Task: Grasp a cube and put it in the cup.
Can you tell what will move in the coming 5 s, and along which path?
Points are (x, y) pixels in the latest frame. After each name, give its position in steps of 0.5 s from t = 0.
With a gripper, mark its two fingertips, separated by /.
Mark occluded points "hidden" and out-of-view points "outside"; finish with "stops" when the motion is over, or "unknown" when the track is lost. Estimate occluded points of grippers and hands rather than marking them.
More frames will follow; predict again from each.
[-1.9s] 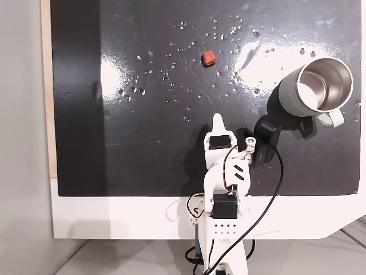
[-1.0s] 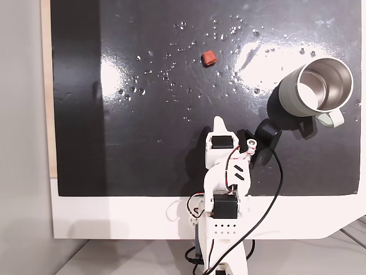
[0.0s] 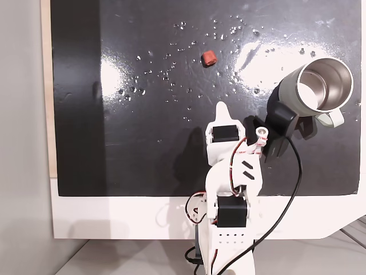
gripper: (222, 102)/(222, 102) (231, 79)/(231, 79) (227, 67)/(227, 67) (221, 63)/(221, 63) (217, 61)/(217, 61) (214, 57)/(214, 57) (214, 56)/(214, 42) (212, 58)/(214, 31) (210, 66)/(210, 41) (212, 68)/(212, 44) (207, 68)/(207, 46)

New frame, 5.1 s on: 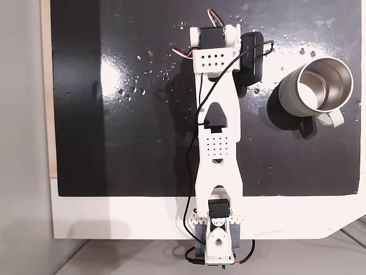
small red cube: hidden hidden hidden hidden hidden hidden hidden hidden (343, 78) (337, 80) (329, 85)
gripper: (208, 68)/(208, 46) (208, 69)/(208, 52) (208, 69)/(208, 60) (209, 64)/(209, 55) (210, 53)/(210, 41) (214, 48)/(215, 34) (237, 52)/(240, 38) (304, 66)/(311, 53) (344, 84)/(352, 71) (336, 85)/(342, 73) (334, 87)/(340, 73)

